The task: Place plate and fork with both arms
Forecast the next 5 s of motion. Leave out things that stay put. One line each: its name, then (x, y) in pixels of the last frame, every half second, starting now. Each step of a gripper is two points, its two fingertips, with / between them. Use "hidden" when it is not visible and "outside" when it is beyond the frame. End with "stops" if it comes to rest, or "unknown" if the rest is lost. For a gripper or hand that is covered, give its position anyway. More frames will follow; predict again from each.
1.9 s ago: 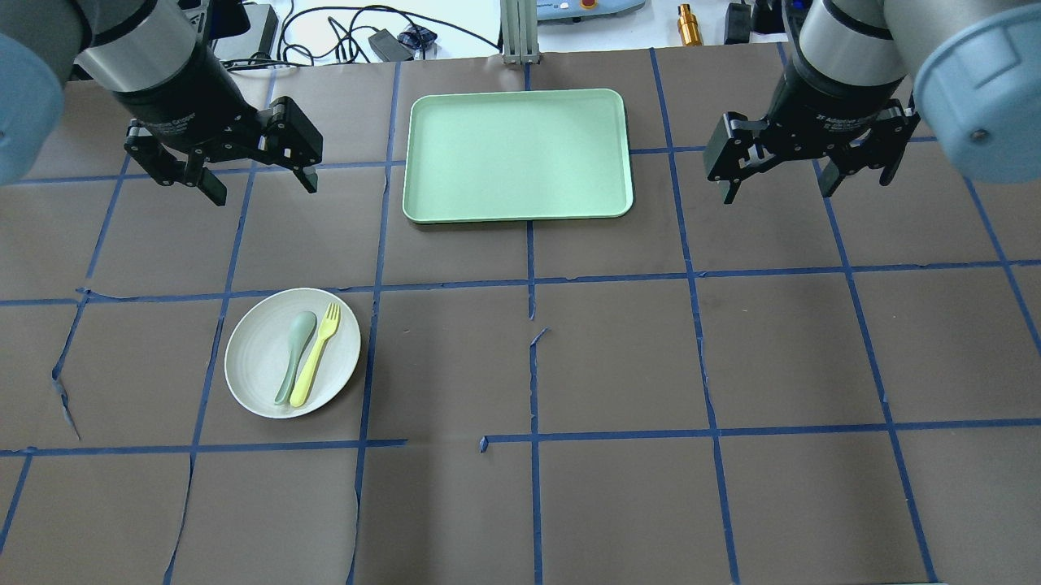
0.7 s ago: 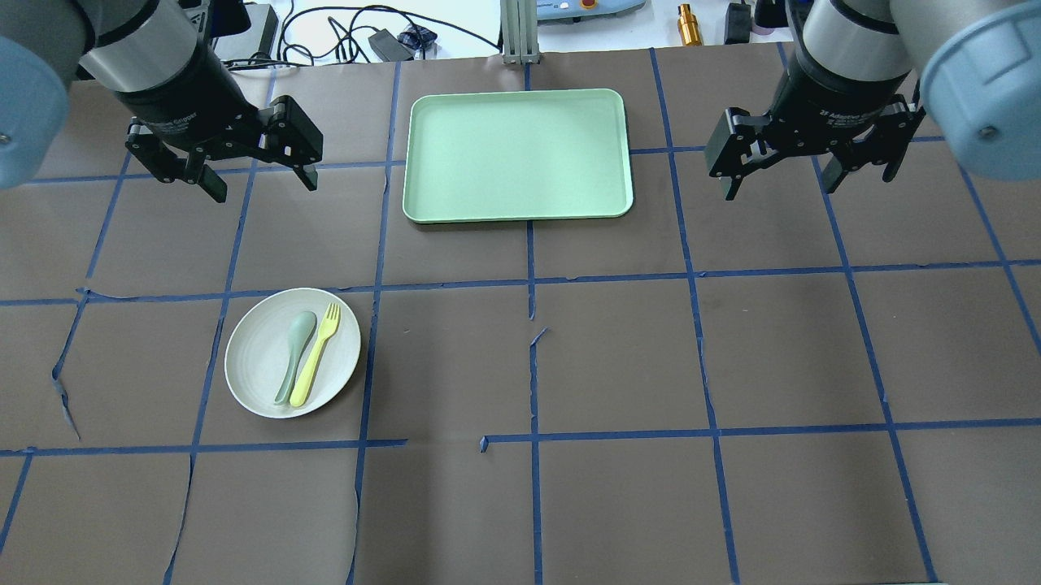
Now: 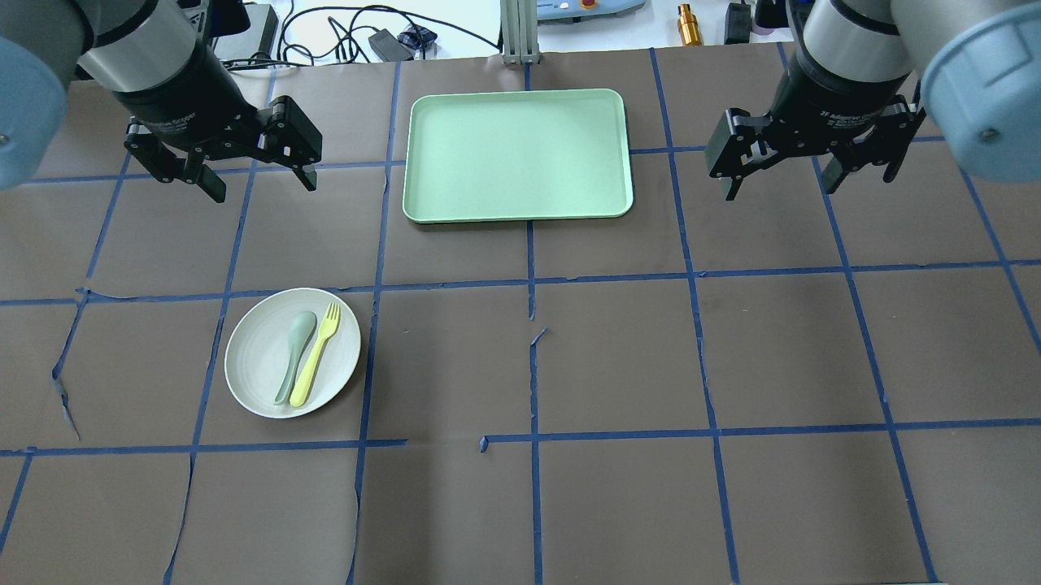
white plate: (293, 353) (293, 353) (293, 353) (293, 353) (293, 353) (296, 340) (307, 309) (352, 230) (431, 158) (492, 131) (513, 134)
yellow fork: (316, 354) (316, 354) (316, 354) (316, 354) (316, 354) (318, 346) (330, 308) (374, 230) (451, 159) (509, 134) (530, 136)
pale green spoon: (296, 354) (296, 354) (296, 354) (296, 354) (296, 354) (300, 349) (313, 307) (356, 231) (435, 160) (494, 135) (515, 136)
robot's left gripper: (228, 196)/(311, 184) (229, 196)/(312, 185) (205, 232)/(280, 220) (185, 306)/(247, 298) (207, 346)/(256, 339) (229, 352)/(246, 349) (236, 325)/(240, 324) (271, 245)/(273, 244) (372, 166)/(374, 165) (439, 139)/(441, 138) (457, 144)/(459, 143)

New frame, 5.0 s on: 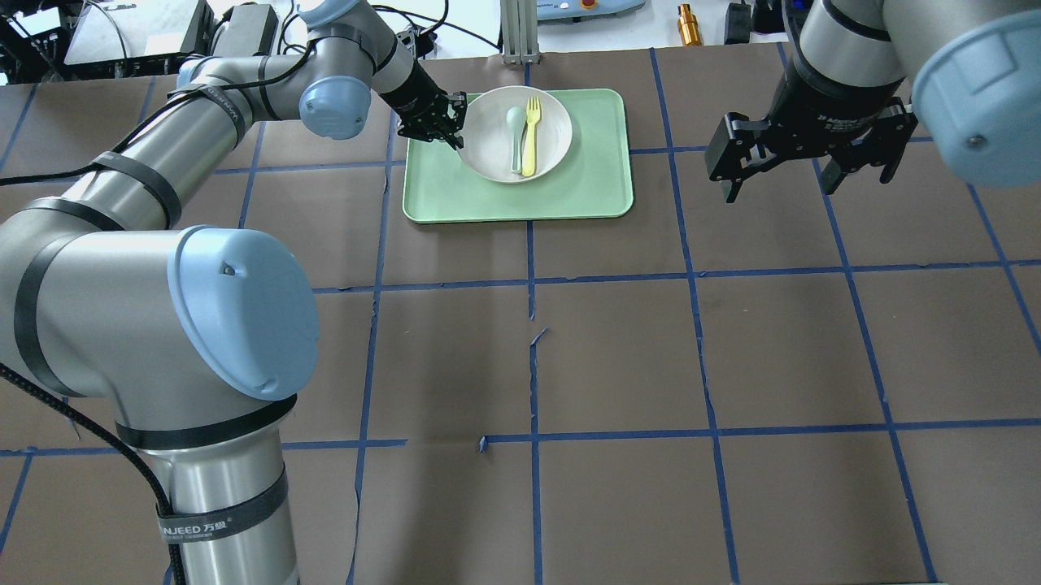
robot's left gripper: (457, 144)/(459, 143) (457, 149)/(469, 143) (431, 149)/(465, 137) (365, 146)/(422, 135) (281, 156)/(357, 149) (251, 159)/(337, 154) (288, 172)/(369, 163) (298, 176)/(378, 167) (298, 177)/(377, 168) (296, 181)/(376, 172) (294, 187)/(374, 178)
robot's right gripper: (733, 194)/(823, 187) (735, 190)/(825, 183) (736, 179)/(826, 171) (730, 176)/(820, 169) (724, 176)/(814, 170) (719, 171)/(806, 166) (700, 157)/(784, 152) (608, 117)/(678, 107) (558, 125)/(616, 117) (533, 136)/(580, 133) (519, 138)/(561, 135)

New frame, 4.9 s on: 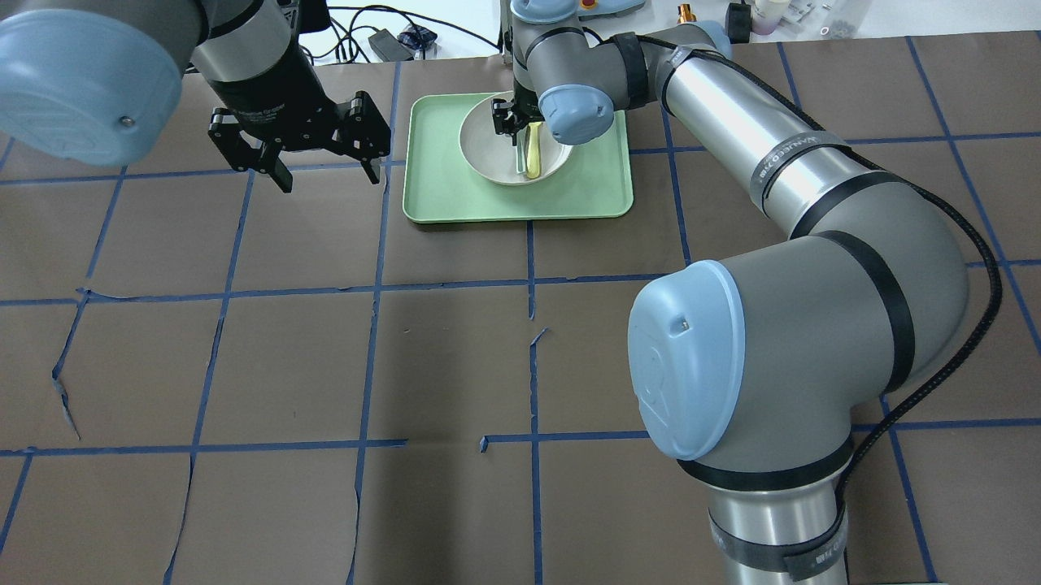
yellow fork: (534, 138) (534, 138) (536, 138) (537, 138) (537, 138) (537, 138) (537, 136) (540, 134) (543, 133) (547, 132) (556, 131)
robot's right gripper: (521, 138)/(563, 135) (522, 147)/(552, 144) (525, 149)/(552, 146) (527, 146)/(551, 144) (526, 146)/(554, 142) (529, 145)/(556, 142) (535, 142)/(561, 138) (540, 144)/(566, 141) (539, 146)/(564, 143) (549, 150)/(557, 149) (555, 138)/(560, 137)

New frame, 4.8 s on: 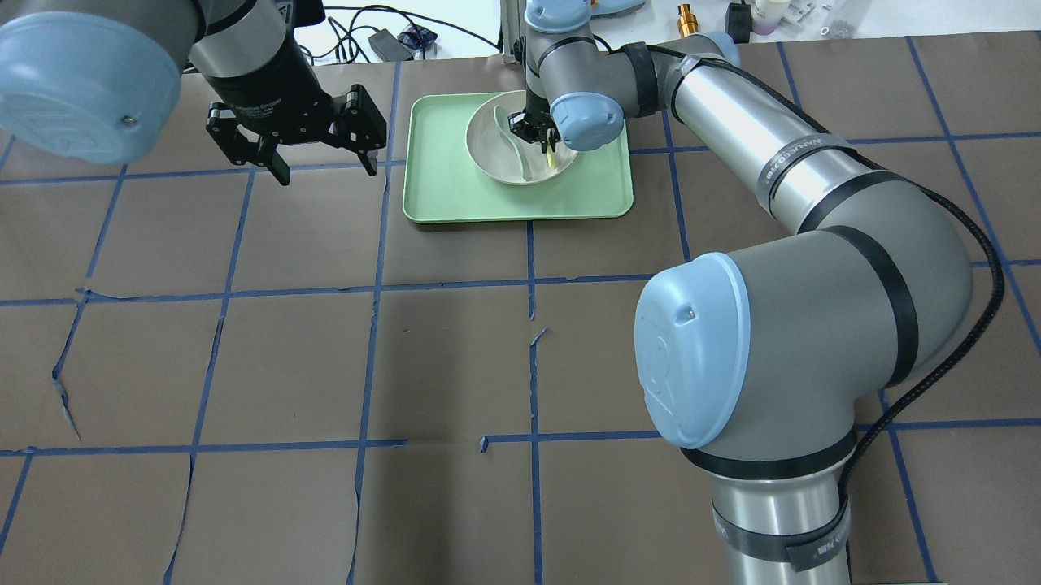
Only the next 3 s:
yellow fork: (548, 130) (566, 133) (583, 135) (600, 138) stops
robot's right gripper: (550, 146)/(555, 145) (580, 125)/(585, 124) (608, 141)/(613, 141) (600, 145)/(623, 144) (605, 144)/(663, 138) (642, 164)/(717, 156) (669, 173)/(753, 163)

